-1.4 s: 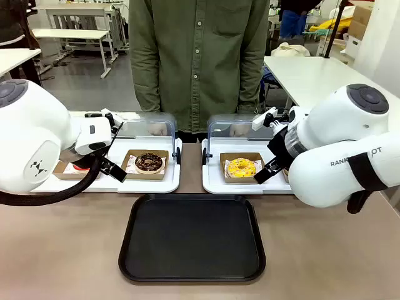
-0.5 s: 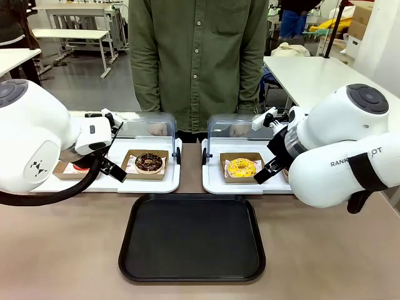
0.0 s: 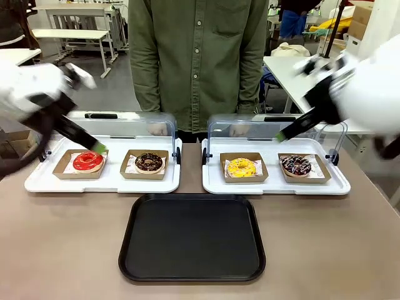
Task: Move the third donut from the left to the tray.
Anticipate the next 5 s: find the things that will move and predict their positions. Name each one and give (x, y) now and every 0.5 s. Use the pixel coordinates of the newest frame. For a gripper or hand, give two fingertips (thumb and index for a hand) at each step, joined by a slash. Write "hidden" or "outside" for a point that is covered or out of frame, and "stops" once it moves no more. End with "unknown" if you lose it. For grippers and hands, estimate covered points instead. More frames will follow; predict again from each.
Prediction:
robot's left gripper: (109, 155)/(91, 142) outside/(11, 114) outside (10, 147)/(19, 128) stops
robot's right gripper: (297, 128)/(277, 138) (371, 109)/(365, 117) outside outside stops

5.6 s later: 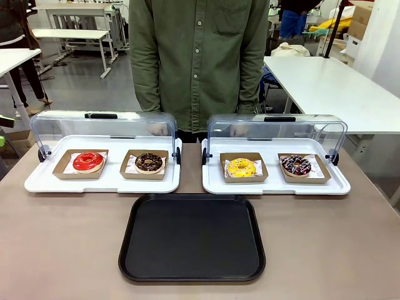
hand on the left: (166, 133)/(160, 136) (166, 133)/(160, 136) (165, 133)/(159, 136) (165, 133)/(159, 136) (162, 133)/(156, 136) (156, 133)/(151, 136) (136, 133)/(130, 137) (135, 133)/(129, 137) (150, 134)/(143, 137) (157, 133)/(151, 137) (159, 133)/(153, 136)
hand on the right: (232, 134)/(237, 137) (231, 134)/(236, 137) (230, 132)/(235, 136) (233, 109)/(236, 120) (238, 90)/(240, 107) (236, 103)/(241, 119) stops
robot's right gripper: outside outside outside outside outside outside outside outside outside (346, 129)/(348, 142) (294, 151)/(294, 174)

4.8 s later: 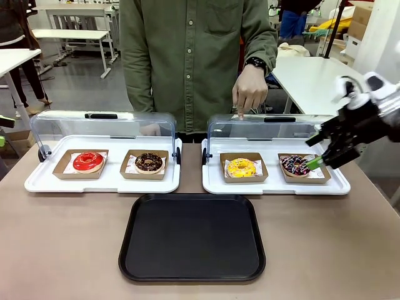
hand on the right: (235, 105)/(241, 119) (235, 105)/(241, 119) (235, 106)/(241, 119) (234, 106)/(241, 119) (234, 105)/(240, 119) (234, 105)/(241, 119) (232, 104)/(241, 119) (232, 104)/(241, 119) (232, 104)/(241, 119) (232, 104)/(241, 119) (226, 108)/(233, 120)
robot's right gripper: (310, 144)/(310, 163) (276, 153)/(276, 178) (266, 155)/(266, 182) (266, 156)/(266, 182) (268, 150)/(268, 175) (263, 154)/(265, 178) (262, 162)/(265, 185) (260, 164)/(263, 185) (260, 178)/(260, 179) (260, 180)/(260, 183) (259, 182)/(259, 183)

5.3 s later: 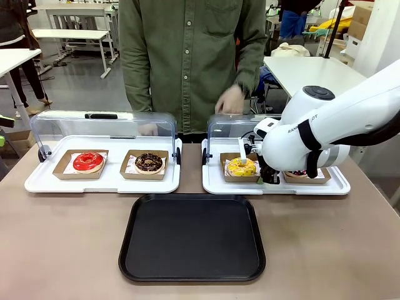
yellow donut in cardboard box: (243, 167) (242, 154) (233, 162) (206, 185) (181, 210) (178, 222) (183, 228) (188, 229) stops
hand on the right: (216, 112)/(222, 120) (230, 130)/(235, 135) (231, 134)/(236, 137) (232, 134)/(237, 137) outside outside (233, 133)/(238, 137) (233, 133)/(238, 137) outside outside outside
robot's right gripper: (259, 182)/(259, 183) (261, 171)/(261, 171) (254, 180)/(254, 181) (227, 207)/(227, 207) (204, 231)/(204, 232) (199, 246)/(199, 246) (204, 252)/(204, 252) (209, 239)/(209, 263) (213, 227)/(213, 254) (218, 212)/(218, 248) (219, 216)/(220, 252)

